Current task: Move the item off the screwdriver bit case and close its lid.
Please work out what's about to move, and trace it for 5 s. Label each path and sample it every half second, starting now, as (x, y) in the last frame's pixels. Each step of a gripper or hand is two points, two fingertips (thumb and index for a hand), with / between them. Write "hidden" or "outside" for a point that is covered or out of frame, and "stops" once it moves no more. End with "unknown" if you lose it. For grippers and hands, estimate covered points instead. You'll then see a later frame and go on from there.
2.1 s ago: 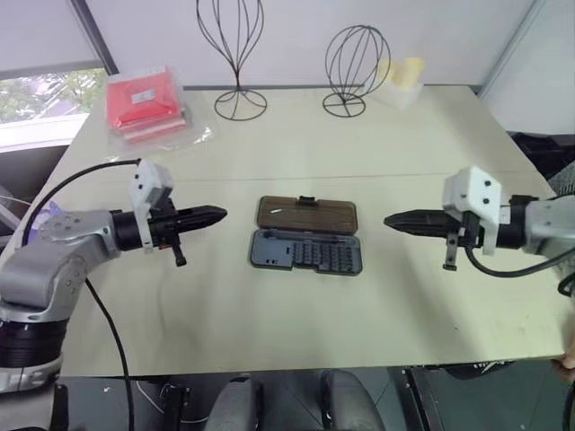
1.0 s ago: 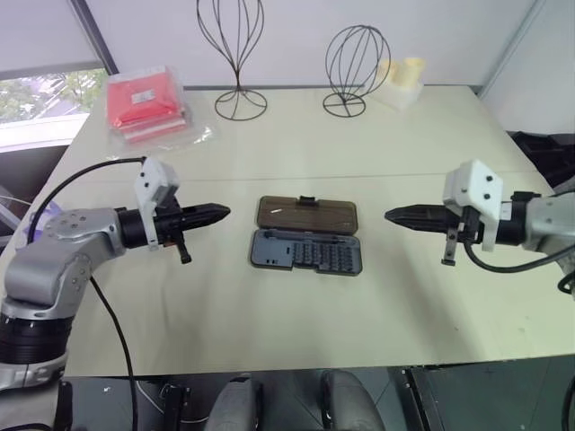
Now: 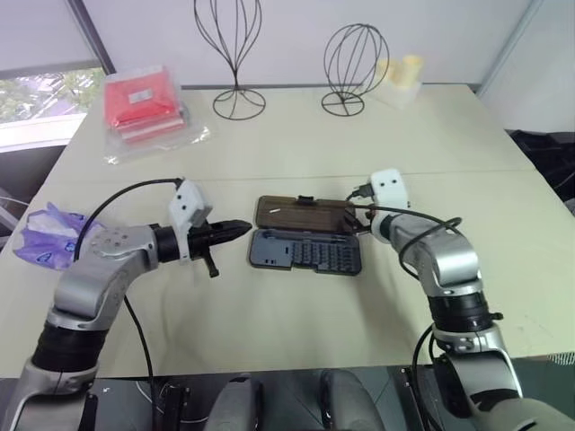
dark screwdriver bit case with hinged lid: (306, 236) (317, 239) (327, 252) (334, 268) (340, 282) stops
left gripper: (252, 224)/(252, 227) (250, 229)/(250, 232) (249, 226)/(249, 229) (249, 227)/(249, 230) (248, 228)/(248, 230) (252, 237)/(252, 239) (269, 267)/(269, 269) (296, 303)/(296, 306) (304, 313)/(303, 316) stops
right gripper: (362, 199)/(343, 212) (358, 208)/(342, 220) (354, 219)/(348, 224) (360, 232)/(355, 237) (366, 245)/(361, 250) (374, 242)/(360, 250) (382, 217)/(354, 236) (382, 197)/(354, 226) (361, 206)/(343, 241) (352, 216)/(337, 244) (348, 226)/(339, 241)

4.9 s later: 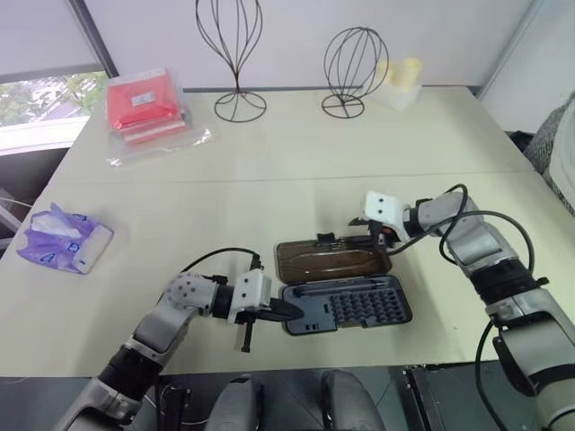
dark screwdriver bit case with hinged lid: (343, 284) (339, 284) (336, 284) (329, 271) (319, 263) (317, 261) (318, 263) (319, 270) (320, 282) stops
left gripper: (305, 313)/(304, 316) (301, 312)/(300, 315) (296, 312)/(296, 315) (261, 282)/(261, 285) (247, 217)/(247, 220) (268, 223)/(268, 225) (281, 225)/(281, 228) (289, 239)/(289, 242) (298, 262)/(297, 266) (292, 278)/(291, 282) (296, 234)/(296, 237)
right gripper: (349, 224)/(340, 241) (343, 233)/(339, 241) (341, 236)/(339, 241) (343, 228)/(343, 232) (341, 219)/(342, 223) (340, 217)/(341, 222) (346, 204)/(339, 236) (385, 196)/(369, 236) (429, 195)/(403, 235) (401, 208)/(379, 248) (349, 251)/(341, 274)
human hand: outside (550, 104)/(540, 114) (527, 125)/(514, 128) (524, 129)/(512, 131) (543, 117)/(531, 127) (545, 118)/(531, 125) outside outside outside outside outside

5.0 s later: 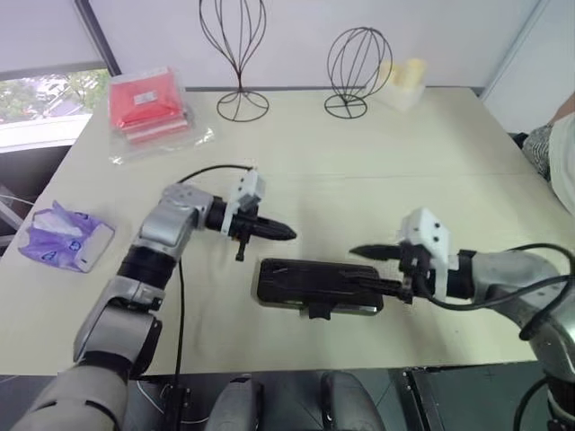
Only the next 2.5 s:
left gripper: (296, 234)/(296, 237) (321, 250)/(320, 252) (321, 251)/(320, 254) (321, 253)/(321, 256) (315, 248)/(314, 251) (281, 223)/(281, 225)
right gripper: (349, 251)/(341, 274) (314, 312)/(314, 316) (312, 307)/(311, 311) (310, 302)/(309, 306) (321, 291)/(320, 295) (384, 262)/(384, 265)

